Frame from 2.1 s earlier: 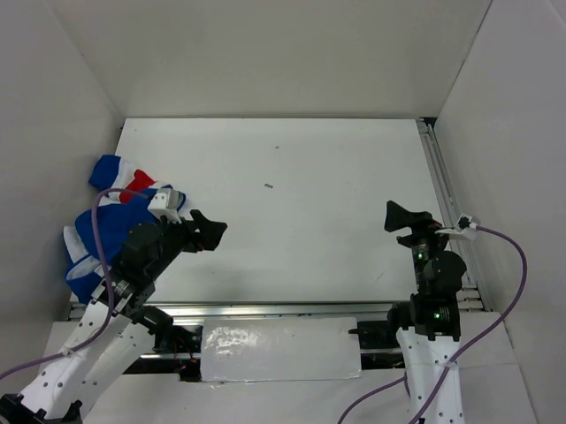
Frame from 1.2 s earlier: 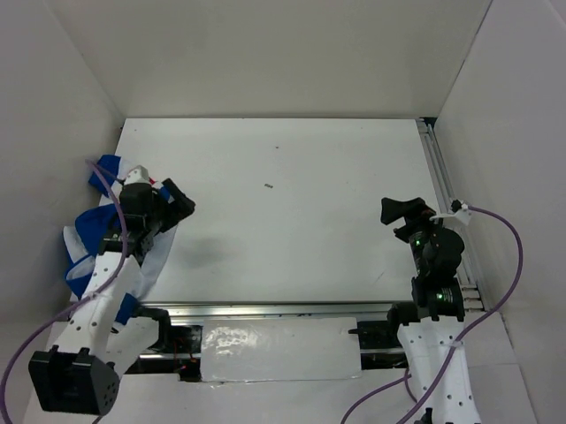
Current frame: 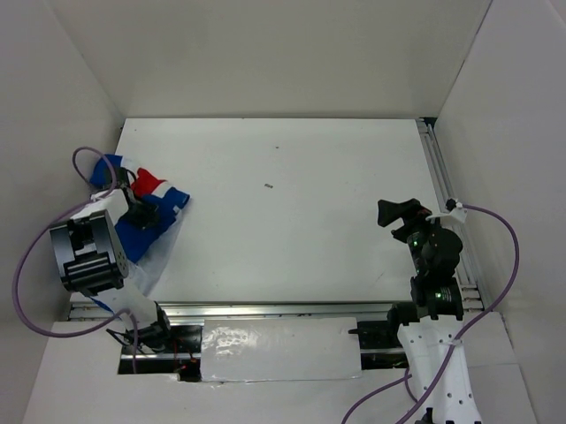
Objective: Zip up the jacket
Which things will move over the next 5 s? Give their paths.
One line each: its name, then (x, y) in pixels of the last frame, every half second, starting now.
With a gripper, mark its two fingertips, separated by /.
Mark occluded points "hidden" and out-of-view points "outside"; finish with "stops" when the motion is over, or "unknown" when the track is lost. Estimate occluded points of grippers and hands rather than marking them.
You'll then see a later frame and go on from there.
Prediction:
blue, white and red jacket: (126, 231) (198, 223) (290, 223) (310, 241) (311, 242) (311, 242) (311, 242) (311, 242) (310, 243) (304, 245) (302, 245)
robot's left gripper: (159, 222)/(159, 222) (240, 197)/(240, 197) (281, 215)/(283, 219) (270, 205)/(287, 219) (261, 216)/(278, 230) (251, 226)/(270, 239) (243, 242)/(262, 253) (241, 265)/(262, 269) (230, 256)/(254, 254) (224, 247)/(247, 238) (247, 236)/(247, 236)
robot's right gripper: (381, 200)/(402, 212) (380, 201)/(402, 213) (377, 202)/(399, 213) (376, 202)/(398, 213) (376, 202)/(398, 213) (376, 202)/(398, 213) (378, 202)/(399, 216) (365, 224)/(385, 242) (341, 242)/(366, 255) (320, 262)/(350, 265) (311, 260)/(342, 257)

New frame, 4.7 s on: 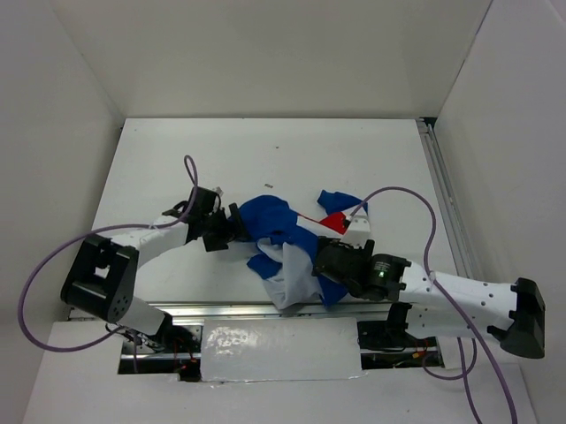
blue, white and red jacket: (303, 245) (301, 245) (299, 245) (296, 234) (316, 239) (299, 213) (287, 205) stops
robot's left gripper: (228, 246)/(250, 237) (248, 236)/(248, 236) (247, 224)/(247, 224) (224, 207)/(224, 207) (178, 202)/(178, 202) (196, 169)/(196, 169) (209, 175)/(228, 167) (214, 226)/(236, 216) (205, 230)/(225, 217) (218, 228)/(235, 217) (230, 223)/(230, 223)
robot's right gripper: (317, 259)/(348, 261) (306, 259)/(337, 254) (331, 248)/(332, 248) (360, 195)/(360, 195) (442, 161)/(442, 161) (333, 147)/(359, 153) (321, 164)/(348, 168) (303, 223)/(332, 225) (301, 269)/(330, 267) (300, 246)/(330, 246) (278, 206)/(304, 204)

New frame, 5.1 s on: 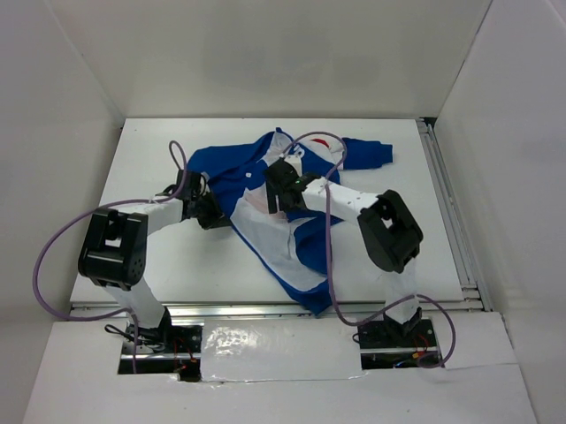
blue, white and red jacket: (283, 203) (282, 204) (279, 211) (274, 215) (267, 210) stops
robot's left gripper: (230, 223)/(230, 223) (222, 214)/(222, 214) (214, 216)/(214, 216) (191, 174)/(191, 174) (180, 173)/(199, 156) (186, 235)/(204, 216) (166, 238)/(181, 216) (163, 234)/(178, 212) (180, 227)/(196, 211) (234, 238)/(254, 234) (263, 266)/(286, 268)
robot's right gripper: (277, 209)/(303, 206) (305, 211)/(306, 211) (341, 214)/(341, 214) (346, 236)/(359, 239) (331, 245)/(350, 247) (258, 262)/(281, 247) (191, 288)/(207, 261) (207, 266)/(207, 266) (283, 235)/(283, 235) (315, 270)/(316, 271) (309, 244)/(331, 258)

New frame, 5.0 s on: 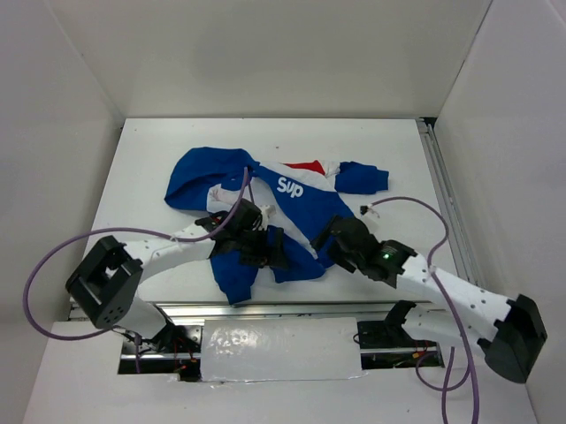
blue, white and red jacket: (268, 211) (268, 211) (268, 210) (265, 200) (264, 193) stops
robot's left gripper: (264, 266)/(287, 267) (286, 261)/(307, 266) (284, 262)/(305, 263) (255, 242)/(274, 237) (250, 227)/(270, 225) (252, 249)/(273, 249) (243, 257)/(265, 253) (243, 256)/(265, 252) (244, 255)/(265, 252) (249, 264)/(271, 262) (258, 263)/(281, 260)
robot's right gripper: (312, 242)/(334, 256) (342, 235)/(363, 252) (346, 232)/(367, 250) (336, 237)/(358, 252) (324, 242)/(349, 254) (304, 247)/(332, 248) (286, 251)/(308, 247) (288, 253)/(303, 250) (299, 251)/(299, 251) (298, 252)/(298, 252) (299, 257)/(299, 257)

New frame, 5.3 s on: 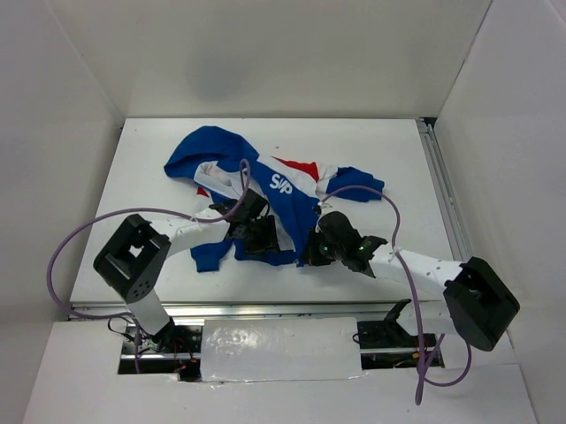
blue, white and red jacket: (263, 194) (263, 201) (264, 214) (268, 231) (268, 232) stops
robot's left gripper: (265, 256)/(280, 253) (266, 258)/(268, 258) (272, 248)/(273, 248) (272, 244)/(273, 245) (276, 244)/(276, 245) (276, 247)/(277, 248) (277, 253)/(277, 255) (275, 253)/(276, 254) (276, 247)/(277, 248) stops
robot's right gripper: (301, 258)/(301, 258) (301, 257)/(301, 257) (291, 253)/(291, 253) (289, 255)/(289, 255) (286, 259)/(286, 259) (287, 257)/(287, 257) stops

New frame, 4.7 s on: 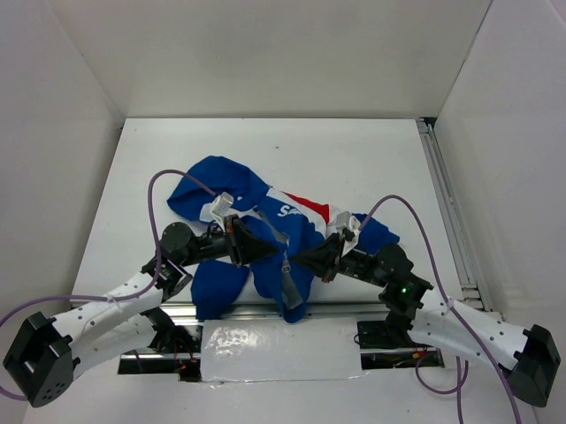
robot's left gripper: (278, 246)/(278, 247) (277, 246)/(277, 247) (275, 245)/(276, 246) (277, 247)/(277, 248) (278, 248)/(279, 249) (279, 245)/(283, 256) (280, 251)/(281, 254) (282, 255)/(282, 255) (285, 263)/(285, 263) stops
robot's right gripper: (290, 256)/(290, 256) (291, 254)/(291, 254) (291, 254)/(291, 254) (290, 254)/(290, 254) (290, 252)/(290, 252) (291, 246)/(291, 246) (288, 244)/(288, 244) (289, 242)/(289, 242) (291, 245)/(291, 245) (289, 237)/(307, 233) (296, 267)/(314, 260)

